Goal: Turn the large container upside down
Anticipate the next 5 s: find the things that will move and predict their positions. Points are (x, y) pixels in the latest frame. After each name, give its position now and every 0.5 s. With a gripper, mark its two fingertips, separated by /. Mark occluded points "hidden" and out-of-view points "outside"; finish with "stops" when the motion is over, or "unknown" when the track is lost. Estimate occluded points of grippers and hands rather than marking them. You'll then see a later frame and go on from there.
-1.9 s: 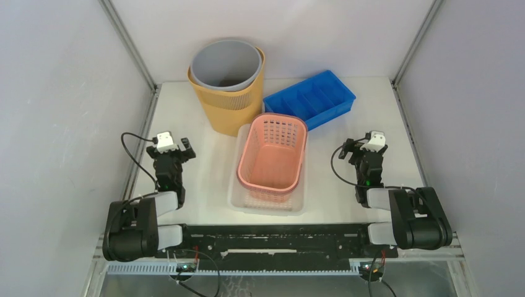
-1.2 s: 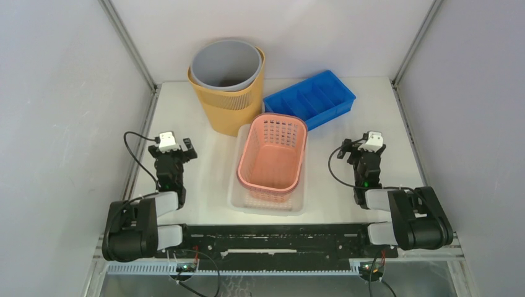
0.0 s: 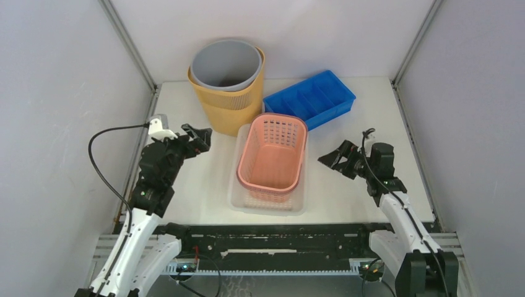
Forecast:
pink perforated basket: (272, 157) (272, 157) (272, 157) (272, 157) (272, 157) (272, 157) (272, 157) (271, 159) (276, 149) (305, 136) (337, 130)
robot's left gripper: (190, 135)/(210, 129) (206, 144)/(220, 136) (217, 147)/(229, 141) (211, 157)/(225, 150) (208, 169)/(223, 162) (201, 165)/(220, 160) stops
robot's right gripper: (320, 158)/(332, 165) (318, 156)/(330, 159) (313, 161)/(323, 165) (308, 169)/(322, 169) (302, 163)/(314, 165) (299, 153)/(315, 154) (292, 154)/(306, 155) (293, 155)/(297, 155) (297, 144)/(297, 144) (342, 131)/(342, 131) (376, 126)/(376, 126)

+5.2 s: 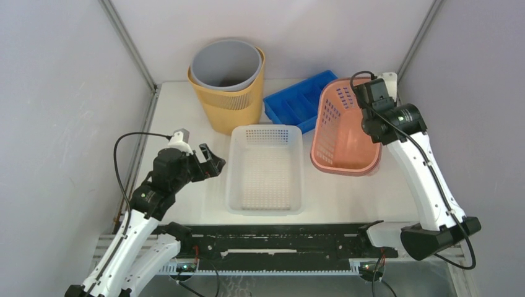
pink perforated basket: (348, 128) (341, 139) (321, 154) (277, 162) (254, 161) (247, 161) (247, 161) (247, 161) (247, 161) (246, 160) (249, 156)
white perforated tray: (265, 170) (265, 170) (255, 170) (210, 175) (185, 174) (177, 175) stops
robot's left gripper: (204, 166)/(224, 161) (205, 164)/(225, 160) (210, 156)/(229, 153) (205, 159)/(224, 155) (204, 160)/(223, 155) (211, 152)/(230, 147) (232, 148)/(252, 144) (262, 150)/(283, 146) (270, 152)/(287, 150) (271, 153)/(272, 153) (272, 149)/(273, 149)
robot's right gripper: (385, 125)/(385, 125) (377, 133)/(377, 133) (349, 150)/(349, 150) (300, 157)/(300, 157) (271, 155)/(271, 155) (269, 153)/(280, 153) (299, 146)/(313, 147) (322, 162)/(336, 165) (321, 168)/(334, 170) (319, 172)/(329, 174) (321, 174)/(331, 175)

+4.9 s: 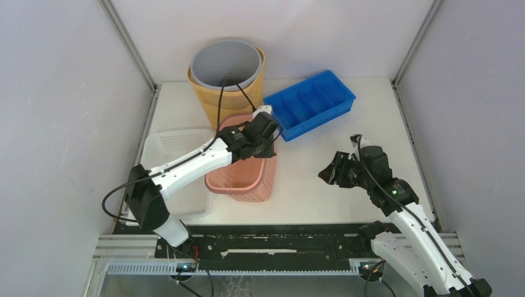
pink perforated basket: (244, 158) (265, 150) (274, 144) (274, 141) (307, 146) (353, 153) (362, 158) (378, 152) (390, 151) (376, 158) (357, 164)
robot's left gripper: (270, 152)/(272, 152) (287, 141)/(288, 141) (299, 135)/(300, 135) (284, 128)/(285, 127) (321, 141)/(322, 141) (360, 136)/(361, 135) (365, 141)/(365, 140) (373, 131)/(373, 130) (379, 129)/(379, 128) (354, 143)/(353, 142) (335, 153)/(333, 147)
robot's right gripper: (320, 174)/(330, 175) (327, 166)/(338, 167) (333, 169)/(344, 171) (334, 168)/(345, 170) (346, 162)/(358, 164) (365, 171)/(378, 172) (361, 176)/(374, 177) (360, 178)/(373, 179) (359, 176)/(372, 176) (361, 175)/(374, 175) (355, 176)/(368, 177)

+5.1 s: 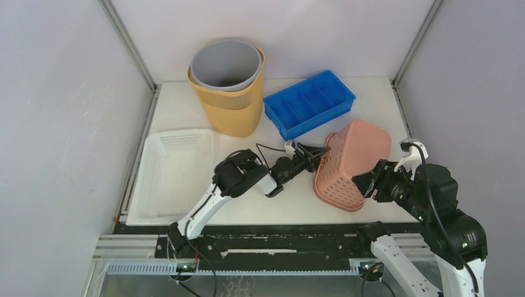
pink perforated basket: (353, 165) (352, 171) (352, 171) (352, 171) (370, 171) (387, 171) (387, 171) (390, 172) (416, 172) stops
robot's left gripper: (332, 156)/(331, 148) (319, 166)/(328, 157) (285, 166)/(305, 164) (249, 172)/(271, 172) (241, 179)/(263, 178) (238, 180)/(260, 180) (237, 179)/(259, 179) (235, 179)/(255, 179) (237, 184)/(258, 184) stops
robot's right gripper: (354, 176)/(366, 177) (345, 178)/(357, 178) (333, 171)/(343, 172) (305, 172)/(315, 171) (323, 170)/(334, 172) (333, 151)/(344, 156) (335, 137)/(346, 142) (328, 173)/(341, 177) (359, 166)/(371, 174) (368, 157)/(384, 170) (403, 185)/(412, 207)

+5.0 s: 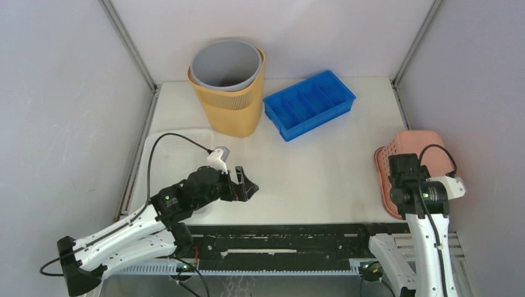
pink perforated basket: (413, 172) (413, 172) (412, 164) (400, 135) (389, 107) (380, 96) (382, 112) (383, 112) (381, 105) (380, 92) (380, 92)
robot's left gripper: (238, 185)/(257, 187) (238, 185)/(256, 187) (235, 186)/(254, 188) (232, 186)/(252, 187) (225, 180)/(246, 179) (218, 180)/(240, 178) (205, 174)/(227, 171) stops
robot's right gripper: (402, 185)/(411, 207) (416, 178)/(419, 201) (416, 172)/(418, 190) (406, 137)/(409, 153) (391, 108)/(393, 122) (377, 96)/(379, 112) (363, 111)/(376, 124) (374, 125)/(385, 136) (380, 129)/(387, 140) (377, 120)/(385, 133) (336, 111)/(350, 119)

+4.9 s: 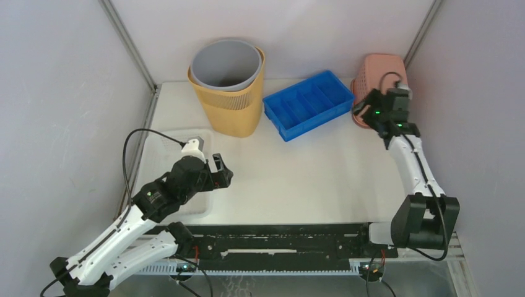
blue divided bin: (308, 105) (308, 105) (305, 113) (293, 137) (287, 154) (284, 165) (283, 172) (280, 171) (276, 168) (277, 162) (278, 158)
robot's right gripper: (353, 109)/(366, 119) (288, 110)/(300, 111) (288, 126)/(299, 128) (289, 155)/(300, 155) (284, 201)/(296, 198) (268, 180)/(282, 177) (251, 180)/(263, 177) (257, 178)/(257, 178) (259, 168)/(260, 168) (277, 150)/(277, 150) (274, 146)/(274, 150)

